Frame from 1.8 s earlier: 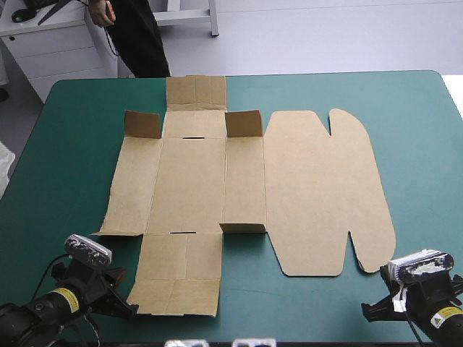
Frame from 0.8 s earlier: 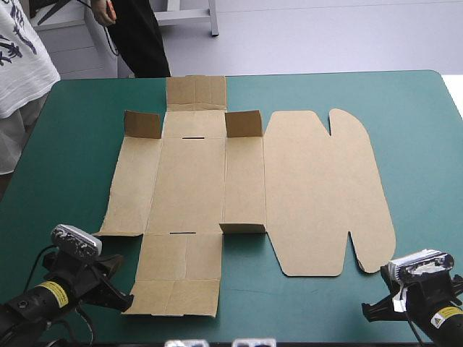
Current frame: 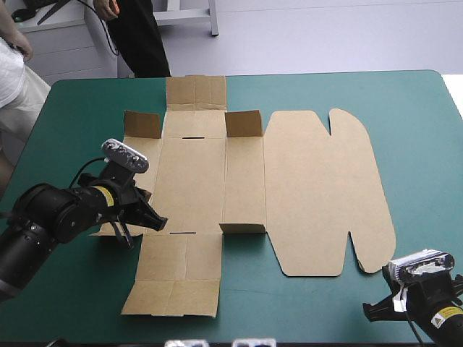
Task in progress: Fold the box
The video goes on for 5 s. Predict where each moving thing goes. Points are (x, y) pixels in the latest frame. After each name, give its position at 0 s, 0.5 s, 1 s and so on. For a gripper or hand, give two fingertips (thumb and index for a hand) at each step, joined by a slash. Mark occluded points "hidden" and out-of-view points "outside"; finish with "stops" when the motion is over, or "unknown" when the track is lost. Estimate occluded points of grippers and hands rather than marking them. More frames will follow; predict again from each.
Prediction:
left gripper: (148, 194)/(150, 197) (128, 191)/(130, 195) (81, 190)/(82, 195) (90, 196)/(85, 202) (104, 199)/(95, 206) (117, 200)/(107, 208) (123, 202)/(114, 209) (124, 202)/(116, 208) (120, 199)/(114, 204) (113, 194)/(107, 199) (105, 189)/(99, 193)

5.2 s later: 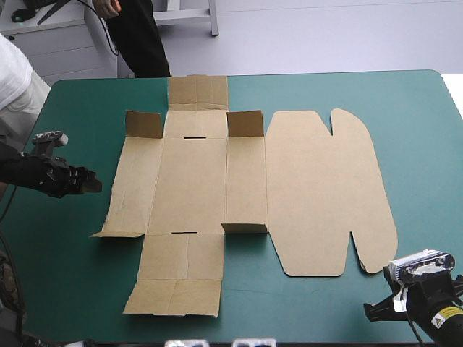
brown cardboard box: (247, 194) (247, 194) (247, 194) (247, 194) (248, 194) (248, 194) (248, 194) (252, 192) (277, 202) (284, 209) (278, 221)
left gripper: (102, 187)/(96, 190) (76, 189)/(69, 193) (98, 200)/(81, 210) (127, 199)/(111, 210) (140, 200)/(128, 208) (143, 201)/(137, 205) (146, 201)/(142, 204) (150, 173)/(146, 174) (176, 153)/(173, 152) (203, 145)/(201, 142) (213, 142)/(212, 139)
hand on the left: outside outside (22, 49)/(37, 57) (19, 50)/(29, 60) (17, 50)/(25, 59) (14, 48)/(23, 55) (16, 44)/(24, 51) (15, 47)/(23, 55) (12, 46)/(19, 54) stops
hand on the right: (119, 9)/(116, 16) (118, 9)/(115, 17) (112, 11)/(110, 18) (103, 12)/(99, 19) (100, 14)/(97, 21) (102, 16)/(99, 23) (89, 32)/(82, 46) (105, 11)/(97, 20) outside (123, 5)/(120, 12) outside

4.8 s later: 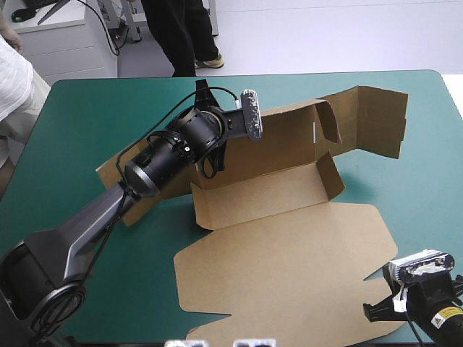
brown cardboard box: (279, 219) (275, 225) (270, 231) (266, 235) (266, 235) (266, 235) (266, 235) (267, 234) (266, 234) (264, 234) (259, 234)
left gripper: (211, 141)/(210, 137) (217, 145)/(216, 142) (222, 151)/(221, 147) stops
right gripper: (383, 273)/(386, 269) (383, 271)/(386, 268) (383, 269)/(386, 265) (381, 265)/(384, 261) (378, 255)/(381, 251) (383, 220)/(386, 215) (371, 147)/(374, 142) (359, 126)/(362, 123) (347, 139)/(350, 136) (344, 146)/(347, 143) (337, 153)/(340, 150)
hand on the left: (12, 46)/(19, 54) (13, 47)/(21, 55) (14, 48)/(22, 56) outside outside outside outside (49, 49)/(59, 60) (58, 40)/(67, 50) (57, 47)/(68, 56) (43, 49)/(53, 58)

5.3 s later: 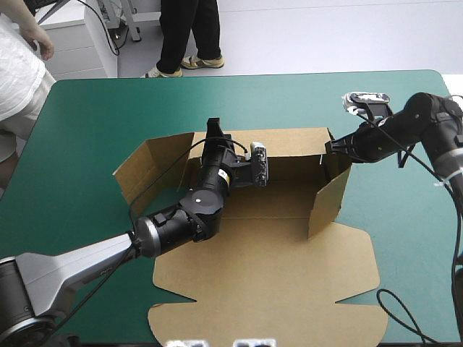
brown cardboard box: (256, 234) (255, 235) (255, 235) (255, 235) (255, 235) (254, 235) (254, 235) (254, 236) (259, 236) (264, 236) (267, 235)
left gripper: (221, 153)/(221, 150) (222, 154)/(221, 150) (223, 154)/(222, 150) (224, 155)/(223, 151) (224, 155)/(223, 151) (224, 155)/(223, 151) (224, 161)/(223, 153) (225, 168)/(224, 155) (237, 197)/(241, 151) (236, 212)/(241, 151) (216, 200)/(213, 151)
right gripper: (333, 157)/(336, 153) (333, 171)/(336, 166) (333, 184)/(335, 179) (331, 192)/(333, 188) (319, 194)/(321, 189) (306, 192)/(309, 188) (309, 187)/(313, 183) (316, 182)/(320, 177) (320, 179)/(324, 175) (323, 177)/(328, 173) (326, 176)/(330, 171)
hand on the left: (35, 50)/(46, 59) outside outside (25, 43)/(32, 51) (26, 46)/(36, 56) (31, 54)/(40, 64) (28, 53)/(38, 62) (24, 50)/(34, 58) (24, 69)/(27, 79) (49, 75)/(43, 87) (78, 65)/(74, 78)

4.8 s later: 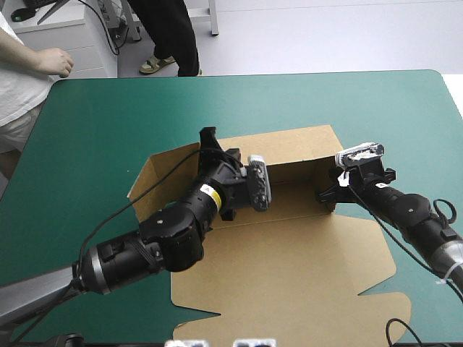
brown cardboard box: (267, 235) (268, 235) (268, 235) (263, 238) (265, 240) (271, 227) (271, 222) (268, 209) (264, 196) (263, 190) (263, 190)
left gripper: (229, 213)/(234, 153) (201, 187)/(191, 150) (124, 163)/(119, 151) (91, 168)/(89, 164) (86, 176)/(84, 172) (85, 168)/(83, 164) (86, 164)/(84, 159) stops
right gripper: (326, 176)/(330, 171) (326, 176)/(331, 171) (326, 176)/(331, 171) (324, 179)/(329, 175) (329, 184)/(333, 180) (335, 169)/(340, 167) (326, 150)/(331, 148) (318, 147)/(323, 146) (313, 143)/(323, 141) (313, 135)/(328, 133) (306, 144)/(321, 141)
hand on the left: (70, 62)/(66, 76) (87, 68)/(82, 81) (95, 69)/(90, 79) (71, 64)/(68, 77) (33, 74)/(28, 87) outside outside outside outside outside outside

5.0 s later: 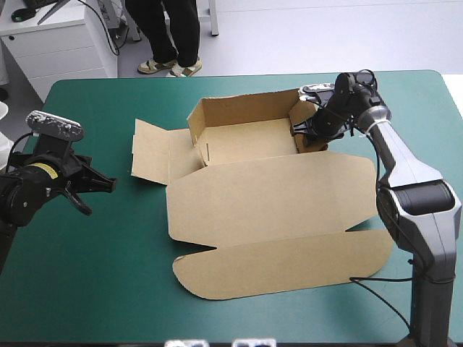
brown cardboard box: (263, 190) (266, 194) (273, 192) (286, 205) (303, 208) (299, 202) (282, 180) (298, 160) (299, 166) (301, 174) (303, 181)
left gripper: (89, 162)/(87, 158) (90, 162)/(88, 158) (90, 162)/(88, 158) (88, 162)/(86, 158) (83, 166)/(80, 162) (82, 179)/(80, 174) (66, 179)/(64, 175) (68, 176)/(66, 171) (104, 165)/(102, 161) (146, 160)/(144, 156) (187, 154)/(186, 150)
right gripper: (305, 145)/(320, 142) (314, 143)/(319, 142) (330, 136)/(335, 135) (352, 143)/(357, 141) (376, 153)/(381, 151) (375, 147)/(380, 145) (366, 124)/(371, 122) (388, 112)/(393, 110) (387, 112)/(392, 110) (375, 115)/(380, 113) (363, 118)/(368, 116)

